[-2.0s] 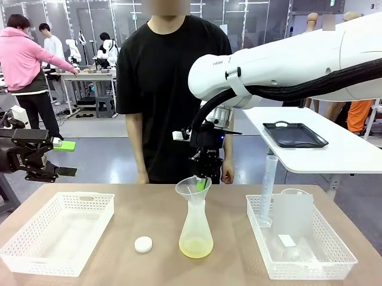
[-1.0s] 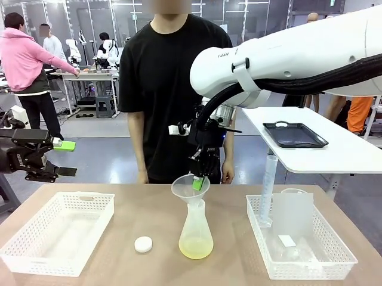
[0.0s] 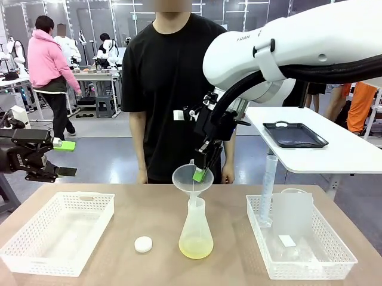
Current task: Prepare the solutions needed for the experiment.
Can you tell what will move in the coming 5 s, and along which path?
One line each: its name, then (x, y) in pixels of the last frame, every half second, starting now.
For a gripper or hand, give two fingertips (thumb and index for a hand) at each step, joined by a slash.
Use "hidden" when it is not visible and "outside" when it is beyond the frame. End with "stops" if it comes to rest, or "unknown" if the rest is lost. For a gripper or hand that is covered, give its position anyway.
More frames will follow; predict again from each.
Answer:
clear plastic funnel: (193, 182) (196, 166) (199, 162) (241, 161) (291, 177) (289, 190) (287, 207) (286, 219) (282, 230) (281, 234) (281, 234)
conical flask with yellow liquid: (196, 231) (196, 231) (196, 231) (196, 231) (196, 231) (196, 231) (190, 222) (187, 207) (189, 193) (188, 184) (188, 179)
white screw cap: (143, 244) (143, 244) (143, 244) (143, 244) (143, 244) (143, 244) (143, 244) (143, 244) (143, 244) (152, 221) (172, 172)
right gripper: (196, 181)/(201, 180) (200, 163)/(205, 163) (203, 160)/(208, 160) (247, 159)/(251, 159) (294, 176)/(298, 178) (295, 192)/(298, 192) (293, 207)/(296, 208) (292, 213)/(299, 215) (290, 215)/(302, 218) stops
hand on the left: (147, 183)/(143, 188) (147, 183)/(143, 188) (147, 183)/(143, 188) (147, 183)/(143, 188) (147, 182)/(144, 187) (151, 179)/(148, 184) (151, 180)/(150, 184) (149, 181)/(145, 187) (147, 182)/(139, 189) (155, 191)/(149, 202) (170, 166)/(171, 176)
hand on the right: (223, 182)/(227, 184) (224, 182)/(228, 184) (224, 182)/(228, 184) (223, 182)/(227, 184) (214, 170)/(218, 175) (197, 190)/(215, 206) (186, 191)/(194, 204) (185, 176)/(189, 188) (184, 162)/(188, 173) (181, 159)/(191, 166) (181, 155)/(189, 161)

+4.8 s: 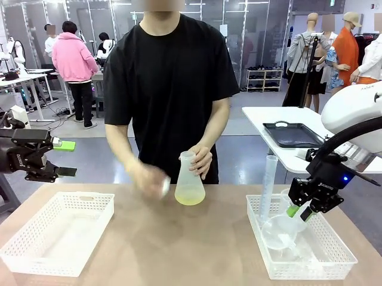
conical flask with yellow liquid: (189, 181) (186, 177) (187, 176) (189, 176) (185, 177) (180, 194) (173, 228) stops
white screw cap: (165, 187) (182, 150) (185, 150) (188, 151) (188, 153) (175, 166) (171, 200) (171, 201) stops
left gripper: (75, 147)/(76, 172) (75, 147)/(76, 172) (75, 147)/(76, 172) (75, 147)/(76, 172) (75, 147)/(76, 172) (75, 147)/(76, 172) (75, 147)/(76, 172) (75, 147)/(77, 170) (76, 147)/(78, 169) (76, 153)/(79, 167) (76, 166)/(78, 166)
right gripper: (289, 216)/(304, 220) (285, 212)/(300, 216) (261, 178)/(271, 188) (260, 172)/(267, 187) (262, 176)/(268, 192) (263, 178)/(269, 194) (261, 177)/(268, 194) (260, 176)/(265, 193) (258, 176)/(263, 193) stops
hand on the left: (165, 178)/(161, 194) (178, 149)/(186, 148) (188, 142)/(185, 149) (182, 136)/(181, 143) (184, 146)/(187, 155) (181, 160)/(171, 171) (178, 192)/(166, 206) (162, 189)/(154, 199) (147, 185)/(141, 192) (147, 181)/(143, 186) (169, 177)/(167, 182)
hand on the right: (181, 157)/(192, 162) (181, 153)/(184, 159) (181, 152)/(186, 161) (181, 154)/(190, 161) (183, 155)/(189, 164) (191, 159)/(201, 166) (227, 171)/(232, 174) (224, 175)/(229, 177) (222, 178)/(227, 181) (222, 179)/(227, 182) (225, 176)/(229, 179)

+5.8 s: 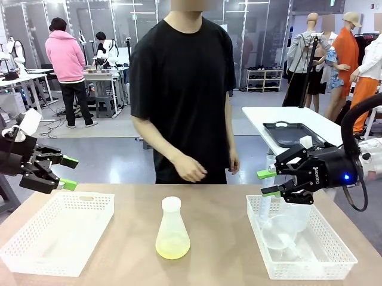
clear plastic funnel: (281, 234) (281, 234) (280, 234) (280, 217) (281, 177) (282, 137) (284, 122) (286, 124) stops
conical flask with yellow liquid: (173, 231) (173, 231) (173, 231) (173, 231) (173, 231) (173, 231) (173, 231) (173, 231) (173, 231) (167, 227) (161, 222)
white screw cap: (171, 204) (171, 204) (171, 204) (171, 204) (171, 204) (171, 204) (171, 204) (171, 204) (171, 204) (167, 199) (162, 195)
white perforated plastic basket: (297, 237) (297, 237) (296, 236) (295, 220) (293, 180) (290, 140) (291, 126) (292, 128) stops
clear graduated cylinder: (267, 191) (267, 191) (267, 191) (268, 178) (271, 147) (274, 115) (277, 104) (279, 108) (282, 111) stops
clear plastic beaker: (295, 210) (295, 210) (294, 210) (294, 196) (292, 162) (291, 128) (291, 116) (293, 119) (295, 122) stops
left gripper: (76, 187)/(77, 164) (96, 205)/(99, 182) (117, 224)/(121, 200) (136, 234)/(139, 210) (151, 233)/(152, 209) (166, 231)/(165, 208) (174, 228)/(173, 208) (178, 224)/(178, 207) (181, 220)/(182, 207) (178, 214)/(178, 203) (174, 208)/(174, 199)
hand on the left: (204, 171)/(206, 175) (245, 204)/(247, 210) (287, 238)/(289, 246) (309, 239)/(311, 247) (303, 191)/(305, 198) (298, 144)/(299, 149) (297, 126)/(298, 132) (300, 129)/(301, 135) (303, 132)/(304, 138) stops
hand on the right: (230, 170)/(233, 174) (241, 177)/(245, 182) (252, 183)/(256, 190) (261, 176)/(265, 183) (267, 147)/(271, 153) (272, 119)/(277, 123) outside outside outside outside outside

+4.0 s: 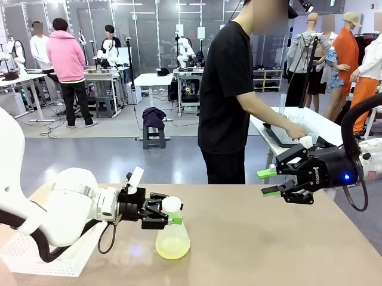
conical flask with yellow liquid: (173, 231) (167, 227) (161, 222) (129, 210) (81, 192) (41, 183) (40, 201) (46, 213) (53, 221) (59, 225) (63, 228)
white screw cap: (171, 204) (167, 199) (162, 195) (129, 182) (77, 162) (34, 152) (32, 172) (37, 185) (44, 194) (51, 199) (55, 201)
left gripper: (181, 220)/(182, 207) (178, 214)/(178, 203) (174, 208)/(174, 199) (143, 193)/(142, 186) (93, 174)/(92, 166) (51, 163)/(51, 156) (47, 182)/(50, 176) (51, 195)/(54, 188) (58, 205)/(62, 196) (63, 212)/(71, 200) (60, 216)/(70, 201)

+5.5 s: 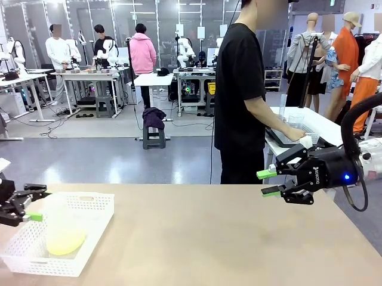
left gripper: (42, 218)/(53, 195) (14, 216)/(33, 193) (1, 212)/(21, 187) (0, 218)/(16, 192) (0, 217)/(10, 192) (0, 214)/(7, 189) stops

